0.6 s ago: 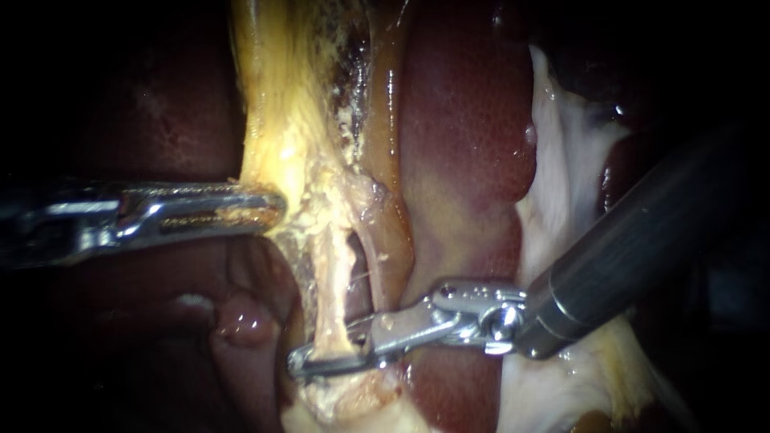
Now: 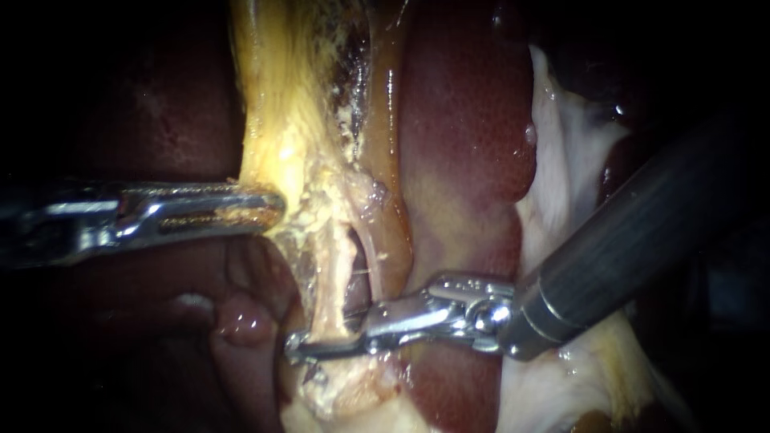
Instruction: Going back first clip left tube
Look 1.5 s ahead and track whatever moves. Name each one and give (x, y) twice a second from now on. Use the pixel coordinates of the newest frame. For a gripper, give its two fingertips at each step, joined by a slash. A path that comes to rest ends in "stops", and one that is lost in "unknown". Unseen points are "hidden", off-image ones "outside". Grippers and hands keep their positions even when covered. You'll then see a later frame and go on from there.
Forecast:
right gripper: (291, 343)/(291, 355) (333, 320)/(333, 359) (381, 283)/(383, 345) (437, 225)/(445, 303)

